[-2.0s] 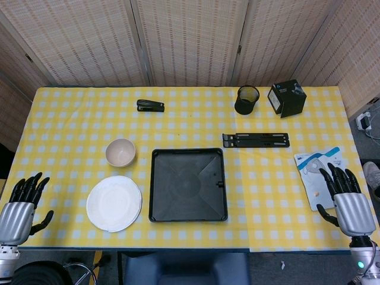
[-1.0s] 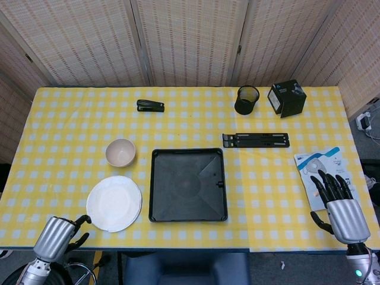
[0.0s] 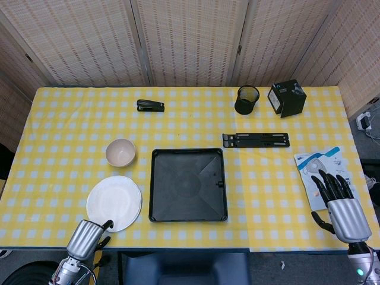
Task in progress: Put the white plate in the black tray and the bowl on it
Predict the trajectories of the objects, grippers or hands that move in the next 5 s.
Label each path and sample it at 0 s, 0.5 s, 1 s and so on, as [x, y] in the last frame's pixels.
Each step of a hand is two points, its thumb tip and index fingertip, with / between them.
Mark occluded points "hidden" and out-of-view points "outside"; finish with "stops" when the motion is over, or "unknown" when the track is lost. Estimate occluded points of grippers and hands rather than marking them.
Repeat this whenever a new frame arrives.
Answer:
white plate: [114, 204] [114, 204] [114, 204] [115, 201] [114, 197] [111, 193] [100, 190] [98, 187] [122, 186] [165, 189] [181, 188]
left robot hand: [109, 237]/[112, 227] [112, 235]/[114, 224] [115, 233]/[116, 223] [115, 229]/[116, 223] [112, 224]/[112, 220] [107, 218]/[106, 215] [94, 212]/[93, 208] [90, 208]/[88, 205] [113, 208]/[112, 205] [153, 211]/[155, 204] [170, 209]/[174, 200]
right robot hand: [313, 213]/[312, 176] [313, 211]/[313, 175] [314, 211]/[313, 175] [315, 211]/[314, 175] [314, 211]/[313, 175] [313, 213]/[312, 176] [312, 214]/[310, 178] [311, 215]/[309, 179] [313, 216]/[311, 180] [318, 216]/[318, 178] [326, 212]/[329, 174]

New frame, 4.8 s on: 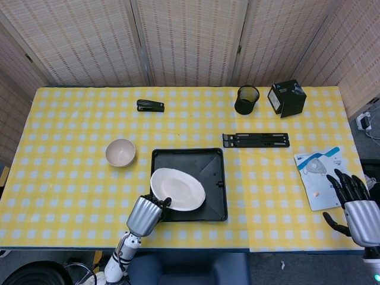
white plate: [178, 189] [186, 187] stops
beige bowl: [121, 153] [121, 153] [121, 153] [121, 153] [121, 153] [121, 153] [121, 153] [126, 152] [132, 152] [157, 166] [181, 178]
left robot hand: [167, 209]/[169, 203] [175, 208]/[182, 196] [178, 209]/[188, 189] [167, 208]/[178, 181] [145, 193]/[153, 172] [131, 175]/[133, 163] [126, 170]/[127, 159] [125, 167]/[125, 159] [129, 167]/[129, 162] [152, 183]/[152, 176] [173, 194]/[175, 186]
right robot hand: [324, 213]/[327, 175] [328, 210]/[332, 172] [330, 209]/[335, 171] [328, 210]/[333, 172] [326, 211]/[329, 173] [325, 211]/[327, 174] [324, 211]/[326, 173] [324, 210]/[326, 172] [323, 210]/[324, 174] [321, 214]/[323, 176] [324, 216]/[325, 177]

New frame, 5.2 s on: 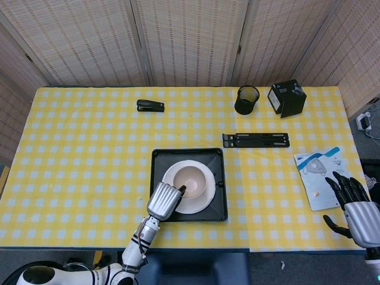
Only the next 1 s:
left robot hand: [181, 198]/[184, 189] [186, 199]/[189, 190] [185, 197]/[193, 180]

